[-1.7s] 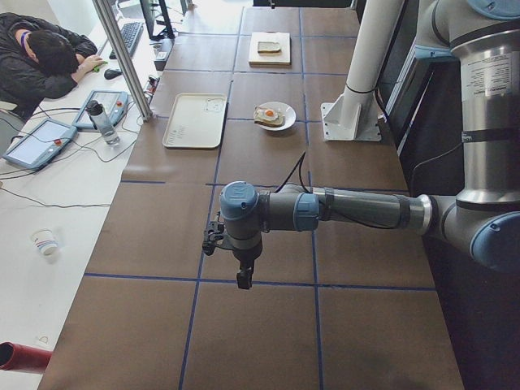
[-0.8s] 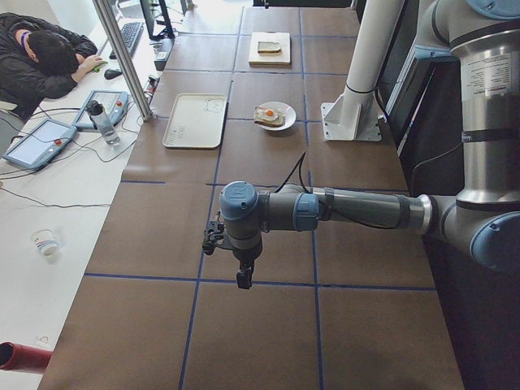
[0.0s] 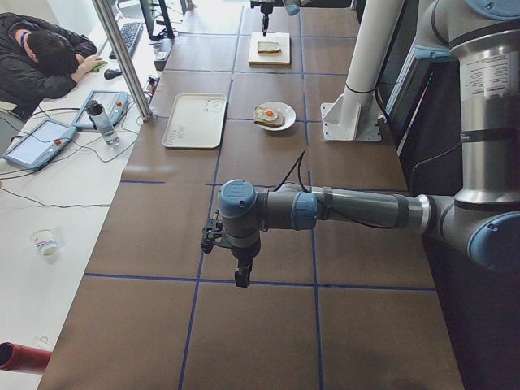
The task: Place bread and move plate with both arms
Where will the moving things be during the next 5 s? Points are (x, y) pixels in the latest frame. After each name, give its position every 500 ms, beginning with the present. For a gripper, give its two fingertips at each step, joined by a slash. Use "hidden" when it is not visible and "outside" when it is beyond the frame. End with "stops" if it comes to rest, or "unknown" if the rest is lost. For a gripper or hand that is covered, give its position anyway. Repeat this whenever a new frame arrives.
plain bread slice: (269, 47) (269, 47) (269, 47) (269, 48) (269, 49) (267, 49) (262, 50) (258, 51) (258, 61) (262, 80) (267, 99)
robot's right gripper: (264, 38)/(264, 35) (269, 45)/(268, 41) (272, 47)/(271, 44) (272, 48)/(271, 46) (272, 48)/(271, 47) (271, 47)/(271, 47) (272, 45)/(272, 45) (266, 42)/(266, 42) (254, 52)/(254, 52) (257, 78)/(257, 78) (269, 97)/(269, 97)

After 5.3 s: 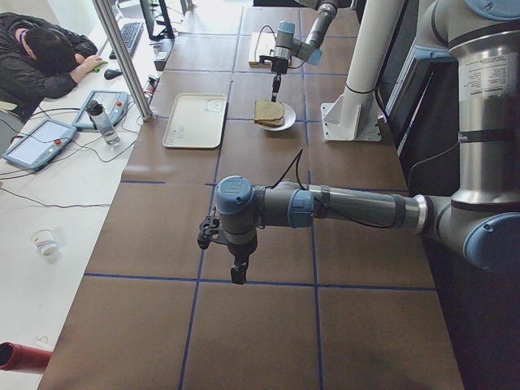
robot's left gripper: (243, 281)/(250, 253) (242, 280)/(249, 252) (242, 279)/(249, 252) (242, 279)/(249, 252) (241, 279)/(249, 251) (235, 273)/(244, 246) (215, 259)/(226, 234) (197, 248)/(211, 224) (203, 229)/(217, 207) (220, 200)/(227, 178) (243, 174)/(245, 152)
robot's right gripper: (273, 103)/(273, 103) (272, 105)/(272, 105) (271, 104)/(271, 104) (271, 104)/(271, 104) (266, 97)/(265, 95) (250, 79)/(250, 72) (245, 46)/(242, 38) (253, 19)/(248, 12) (267, 8)/(263, 1) (271, 9)/(268, 2) (272, 9)/(268, 2)

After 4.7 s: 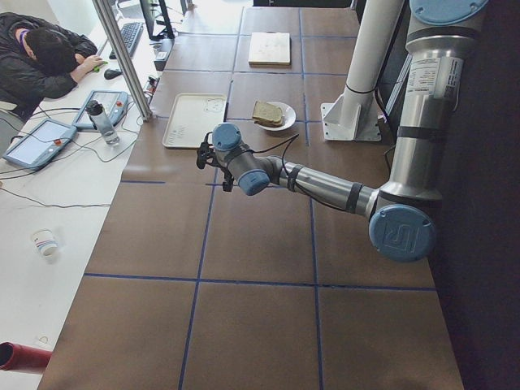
plain bread slice: (267, 112) (267, 112) (267, 112) (267, 112) (267, 112) (267, 112) (267, 112) (267, 111) (267, 106) (260, 101) (238, 100)
white round plate: (275, 116) (275, 116) (275, 116) (275, 116) (275, 116) (275, 116) (275, 116) (275, 115) (276, 109) (268, 103) (244, 102)
bread slice with fried egg: (269, 116) (269, 116) (269, 116) (269, 116) (269, 116) (269, 116) (269, 116) (268, 115) (269, 111) (261, 106) (238, 106)
robot's left gripper: (231, 187)/(235, 165) (250, 165)/(253, 144) (264, 148)/(265, 127) (274, 137)/(274, 118) (275, 133)/(273, 114) (275, 132)/(273, 117) (274, 129)/(273, 121) (274, 126)/(273, 123) (274, 123)/(274, 122) (274, 112)/(274, 111) (261, 106)/(260, 106)

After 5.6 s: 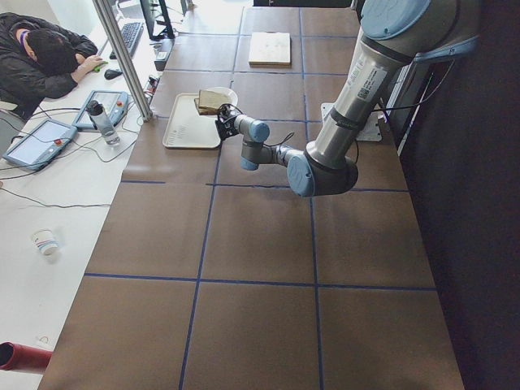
plain bread slice: (213, 100) (205, 103) (198, 106) stops
white round plate: (218, 100) (210, 104) (203, 108) (199, 111) stops
bread slice with fried egg: (211, 105) (204, 108) (196, 112) (193, 114) stops
robot's left gripper: (221, 115)/(221, 115) (200, 122)/(199, 121) (200, 122)/(200, 121) (203, 123)/(202, 118) (203, 130)/(196, 113) (204, 140)/(200, 121) (206, 159)/(209, 140) (219, 194)/(230, 177) (233, 243)/(244, 220) (256, 279)/(262, 252) (260, 291)/(263, 262)

